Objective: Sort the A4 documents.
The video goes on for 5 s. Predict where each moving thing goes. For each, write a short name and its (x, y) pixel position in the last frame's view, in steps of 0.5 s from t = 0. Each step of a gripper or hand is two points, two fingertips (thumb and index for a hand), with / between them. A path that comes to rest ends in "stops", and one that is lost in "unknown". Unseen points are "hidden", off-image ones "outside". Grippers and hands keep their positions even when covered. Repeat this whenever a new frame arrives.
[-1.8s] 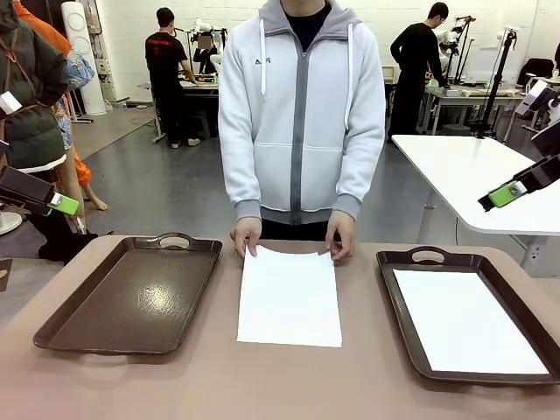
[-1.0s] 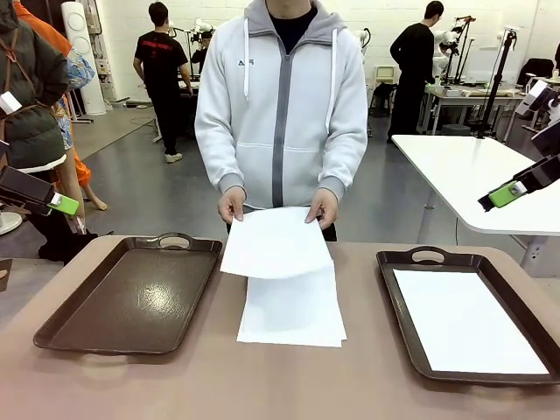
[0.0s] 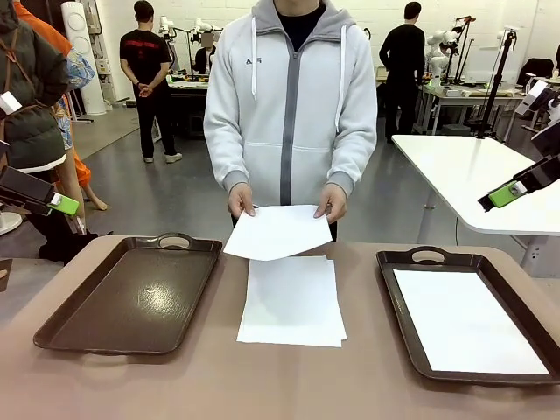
white A4 sheet: (278, 230) (270, 226) (265, 223) (268, 221) (276, 220) (280, 218) stops
hand on the left: (253, 215)/(242, 219) (241, 211)/(229, 214) (234, 209)/(222, 212) (239, 207)/(227, 211) (248, 205)/(237, 209) (253, 204)/(241, 208) stops
hand on the right: (316, 216)/(326, 220) (350, 218)/(374, 227) (393, 222)/(425, 233) (430, 225)/(462, 236) (438, 223)/(471, 236) (441, 223)/(474, 237) (440, 225)/(472, 241) (439, 226)/(470, 244) (439, 229)/(470, 245) (439, 229)/(469, 246) (437, 232)/(467, 249)
robot's right gripper: (483, 206)/(493, 201) (483, 206)/(493, 201) (483, 206)/(493, 201) (483, 206)/(493, 201) (483, 207)/(492, 201) (425, 227)/(431, 207) (382, 208)/(384, 176) (355, 229)/(353, 193) (333, 230)/(332, 192) (309, 236)/(309, 199) (307, 227)/(307, 201)

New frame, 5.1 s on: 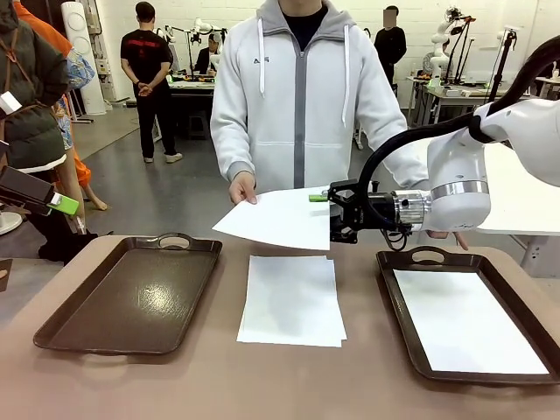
white A4 sheet: (283, 218) (282, 217) (282, 217) (283, 221) (293, 234) (304, 247) (295, 244) (307, 246) (348, 256) (414, 289) (436, 299)
hand on the left: (255, 203)/(242, 207) (254, 202)/(242, 207) (254, 202)/(242, 208) (256, 205)/(244, 211) (260, 216)/(252, 222) (264, 228)/(261, 234) (242, 234)/(237, 239) (236, 234)/(231, 238) (240, 234)/(235, 239) stops
robot's right gripper: (308, 224)/(308, 202) (308, 218)/(309, 207) (307, 215)/(307, 212) (307, 214)/(307, 214) (309, 213)/(309, 213) (308, 214)/(308, 213) (308, 214)/(308, 213) (309, 214)/(309, 213) (363, 226)/(363, 226) (424, 260)/(424, 259) (446, 271)/(446, 271)

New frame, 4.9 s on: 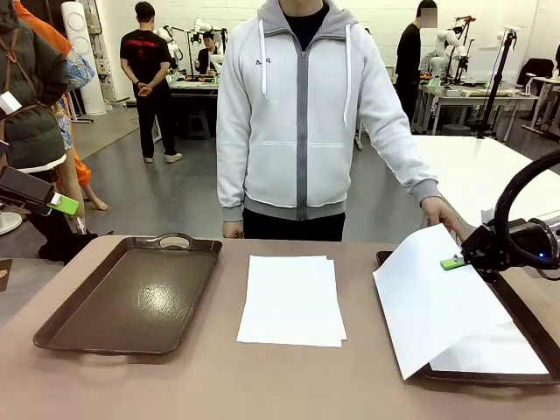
white A4 sheet: (434, 298) (442, 304) (450, 309) (458, 314) (463, 313) (460, 309) (458, 309) (458, 310) stops
hand on the right: (435, 228)/(468, 246) (435, 229)/(469, 246) (435, 230)/(469, 246) (436, 231)/(470, 246) (420, 224)/(439, 230) (371, 227)/(381, 231) (351, 231)/(357, 237) (342, 234)/(348, 240) stops
robot's right gripper: (443, 268)/(443, 268) (456, 281)/(456, 280) (469, 292)/(468, 291) (475, 298)/(475, 297) (483, 298)/(483, 298) (475, 291)/(475, 291) (478, 294)/(469, 286) (496, 296)/(474, 279) (510, 295)/(480, 276) stops

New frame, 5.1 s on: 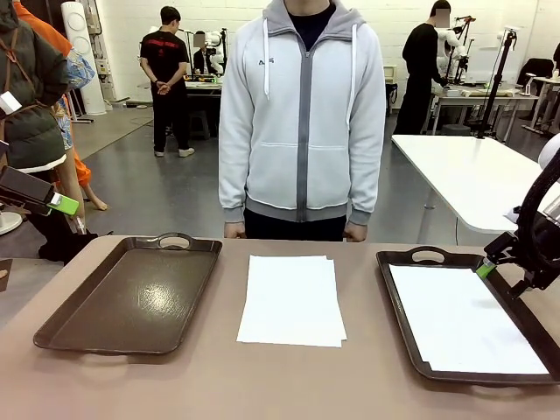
robot's right gripper: (510, 296)/(480, 276) (510, 296)/(480, 276) (510, 296)/(480, 276) (510, 296)/(480, 276) (506, 285)/(478, 269) (477, 210)/(466, 212) (480, 195)/(481, 205) (479, 203)/(479, 210) stops

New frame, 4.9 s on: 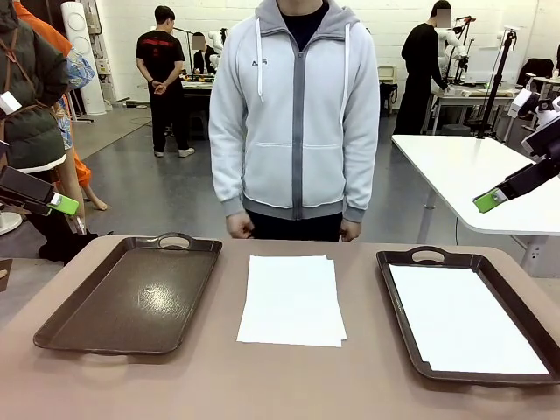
white A4 sheet: (291, 297) (291, 297) (293, 278) (289, 257) (282, 235) (275, 216) (271, 219) (267, 215) (269, 214) (271, 213) (274, 211)
hand on the left: (252, 228)/(246, 236) (261, 253)/(244, 261) (254, 238)/(247, 243) (252, 224)/(246, 229) (252, 211)/(244, 216) (253, 199)/(242, 205) (244, 205)/(232, 209) (241, 203)/(228, 206) (245, 201)/(232, 204) (249, 199)/(236, 202) (252, 197)/(240, 201)
hand on the right: (340, 233)/(345, 240) (330, 227)/(334, 236) (322, 224)/(321, 236) (319, 217)/(318, 229) (318, 209)/(323, 217) (318, 202)/(327, 208) (358, 220)/(388, 227) (417, 232)/(451, 244) (419, 231)/(453, 244) stops
robot's right gripper: (478, 207)/(478, 207) (478, 207)/(478, 207) (478, 207)/(478, 207) (478, 207)/(478, 207) (478, 207)/(478, 207) (478, 207)/(478, 207) (478, 207)/(478, 207) (478, 207)/(478, 207) (478, 207)/(478, 207) (462, 205)/(464, 198) (418, 197)/(420, 174)

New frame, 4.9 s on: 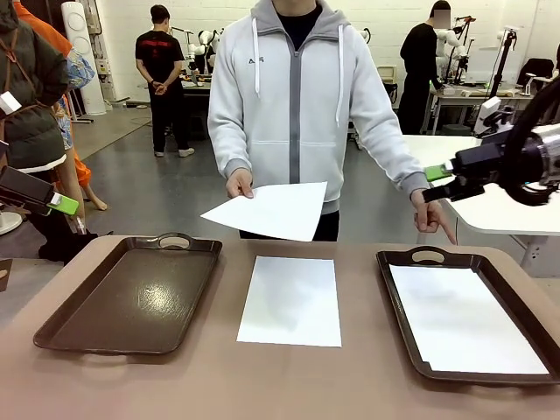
robot's right gripper: (427, 197)/(429, 177) (384, 206)/(388, 173) (350, 223)/(352, 186) (325, 227)/(327, 190) (313, 219)/(316, 182) (313, 221)/(316, 185) (309, 216)/(311, 188) (307, 208)/(307, 197) (307, 203)/(307, 202) stops

